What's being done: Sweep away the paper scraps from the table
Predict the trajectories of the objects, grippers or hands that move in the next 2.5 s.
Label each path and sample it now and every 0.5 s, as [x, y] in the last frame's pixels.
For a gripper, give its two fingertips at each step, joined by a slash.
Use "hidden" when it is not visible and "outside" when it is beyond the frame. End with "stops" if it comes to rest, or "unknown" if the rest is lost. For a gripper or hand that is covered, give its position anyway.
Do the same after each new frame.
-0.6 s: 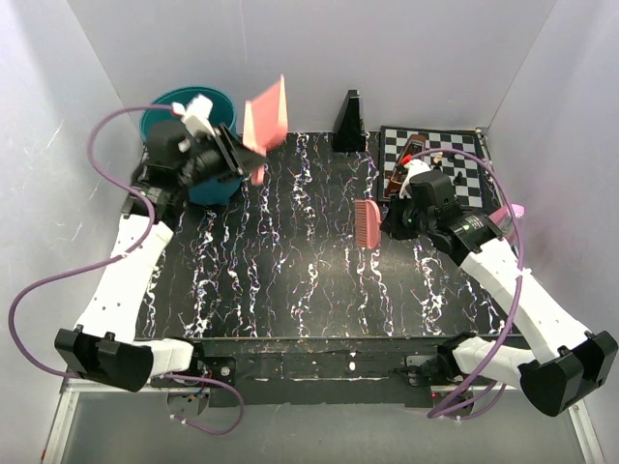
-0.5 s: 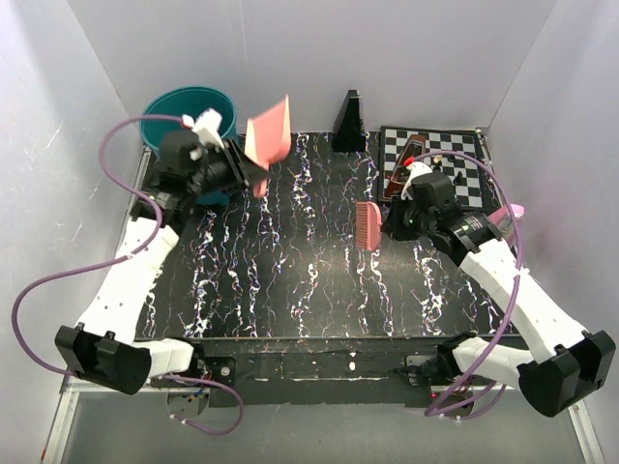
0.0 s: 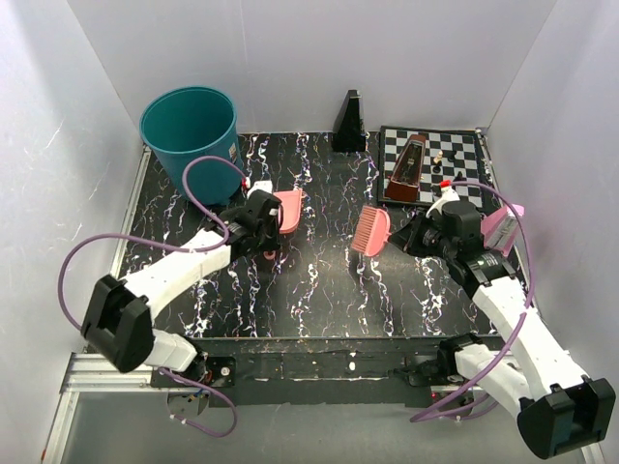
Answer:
pink hand brush: [373, 232] [375, 238] [364, 244] [358, 234] [352, 223] [349, 218]
robot's left gripper: [267, 241]/[275, 241] [274, 223]/[289, 224] [260, 233]/[288, 232] [245, 252]/[280, 250] [235, 253]/[269, 248] [226, 264]/[259, 258]
robot's right gripper: [392, 237]/[393, 237] [395, 242]/[396, 243] [382, 248]/[383, 248] [360, 185]/[376, 196] [383, 212]/[406, 215] [403, 250]/[427, 248]

